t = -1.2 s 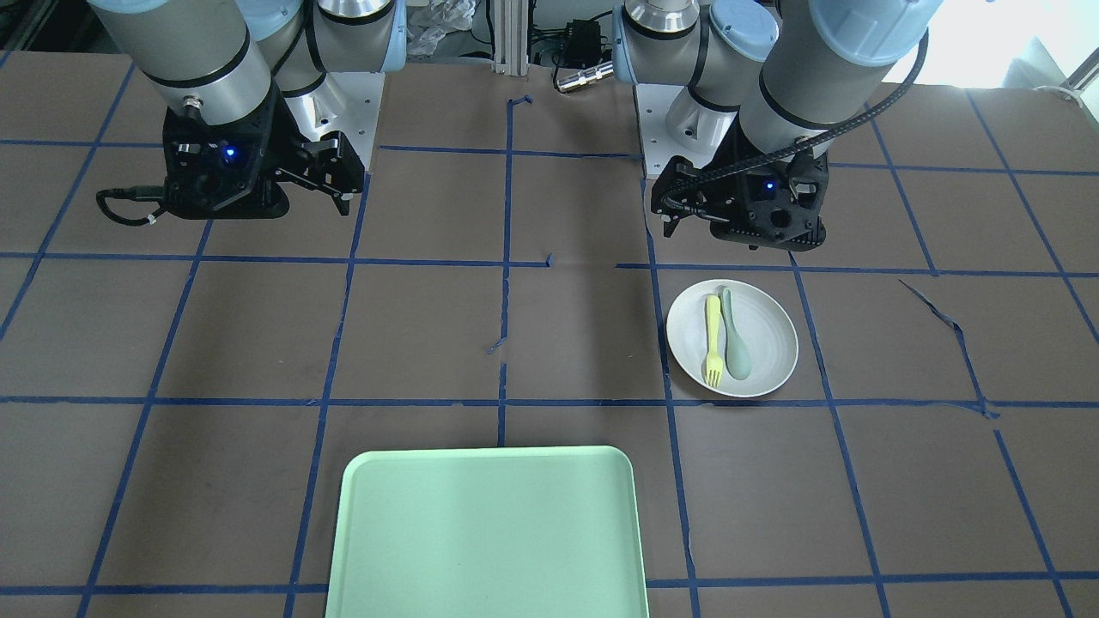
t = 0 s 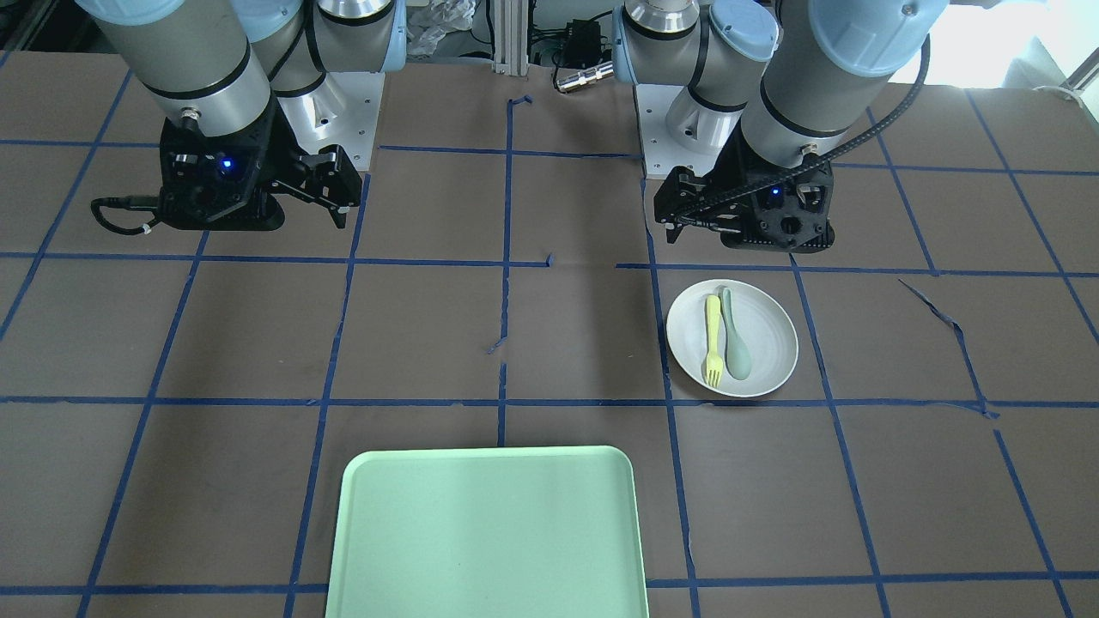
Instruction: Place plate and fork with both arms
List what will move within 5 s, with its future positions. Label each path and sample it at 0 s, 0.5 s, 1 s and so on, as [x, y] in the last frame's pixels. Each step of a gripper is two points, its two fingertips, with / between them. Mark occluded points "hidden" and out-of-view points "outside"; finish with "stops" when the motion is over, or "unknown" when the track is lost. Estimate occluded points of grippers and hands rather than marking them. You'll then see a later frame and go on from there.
white round plate: [731, 338] [731, 338] [731, 338] [731, 338] [731, 338] [731, 338] [731, 338] [731, 338] [731, 338] [741, 353] [751, 369]
yellow plastic fork: [713, 338] [713, 338] [713, 338] [713, 338] [713, 338] [713, 338] [713, 338] [713, 338] [713, 338] [720, 355] [726, 371]
pale green spoon: [733, 335] [733, 335] [733, 335] [733, 335] [733, 335] [733, 335] [733, 335] [733, 335] [733, 335] [739, 348] [746, 361]
robot's left gripper: [749, 243]/[672, 240] [750, 252]/[674, 249] [756, 252]/[680, 250] [755, 254]/[680, 252] [756, 252]/[682, 251] [812, 271]/[743, 271] [854, 316]/[795, 312] [836, 336]/[785, 331] [812, 339]/[770, 334] [792, 342]/[785, 342] [812, 357]/[809, 356]
robot's right gripper: [340, 223]/[255, 223] [340, 228]/[254, 227] [341, 231]/[255, 231] [342, 235]/[256, 235] [341, 241]/[256, 241] [347, 259]/[264, 260] [350, 273]/[268, 273] [353, 273]/[273, 273] stops

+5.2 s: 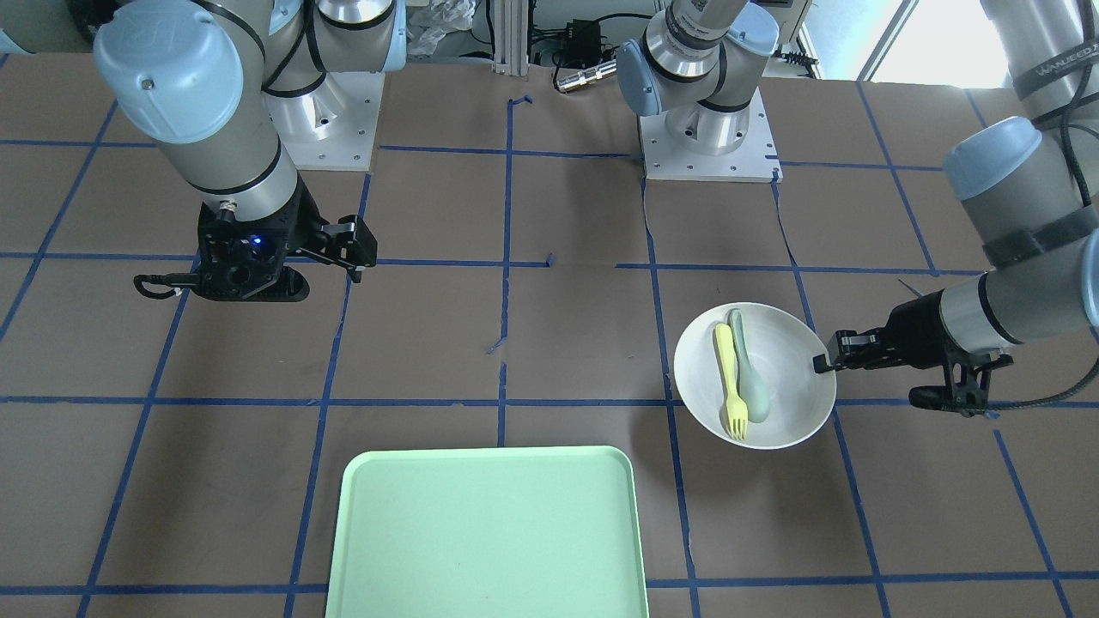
white round plate: [756, 376] [664, 441] [572, 506] [521, 537] [510, 536] stops
yellow plastic fork: [730, 379] [641, 446] [551, 514] [503, 545] [493, 544] stops
pale green spoon: [749, 367] [660, 433] [572, 499] [524, 530] [513, 528] stops
robot's left gripper: [816, 366]/[814, 365] [732, 434]/[729, 434] [630, 508]/[627, 508] [595, 531]/[592, 531] [576, 526]/[573, 526] [589, 531]/[558, 531] [708, 515]/[643, 507] [789, 470]/[722, 458] [791, 459]/[724, 447] stops
robot's right gripper: [356, 277]/[277, 276] [356, 277]/[276, 276] [358, 275]/[280, 274] [359, 275]/[282, 274] [358, 277]/[281, 277] [359, 303]/[279, 305] [389, 405]/[310, 412] [448, 496]/[393, 505] [477, 525]/[435, 533] [487, 529]/[453, 536] [491, 528]/[457, 536]

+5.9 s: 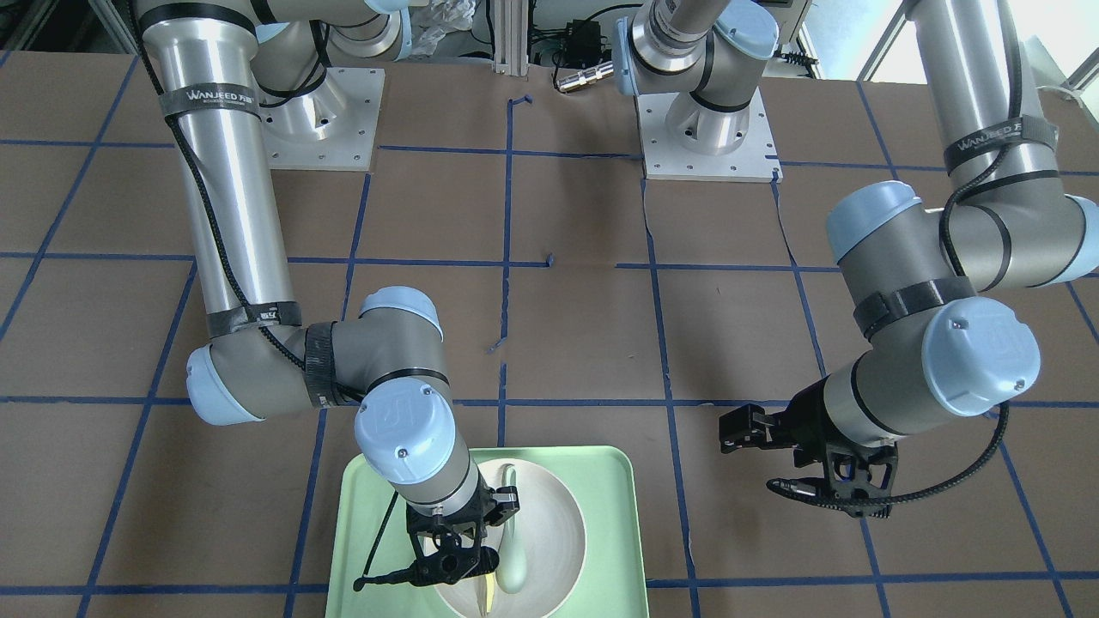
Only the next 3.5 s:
yellow plastic fork: [488, 546] [448, 551] [395, 554] [379, 549] [369, 546] stops
robot's left gripper: [793, 457]/[726, 446] [795, 459]/[728, 447] [795, 459]/[728, 448] [791, 457]/[724, 446] [792, 455]/[725, 444] [802, 430]/[729, 420] [775, 371]/[698, 373] [773, 323]/[694, 325]
robot's right gripper: [480, 530]/[472, 531] [476, 528]/[468, 529] [396, 547]/[388, 547] [369, 530]/[360, 530] [381, 518]/[342, 518] [389, 459]/[310, 458] [372, 355]/[288, 355] [362, 266]/[272, 266]

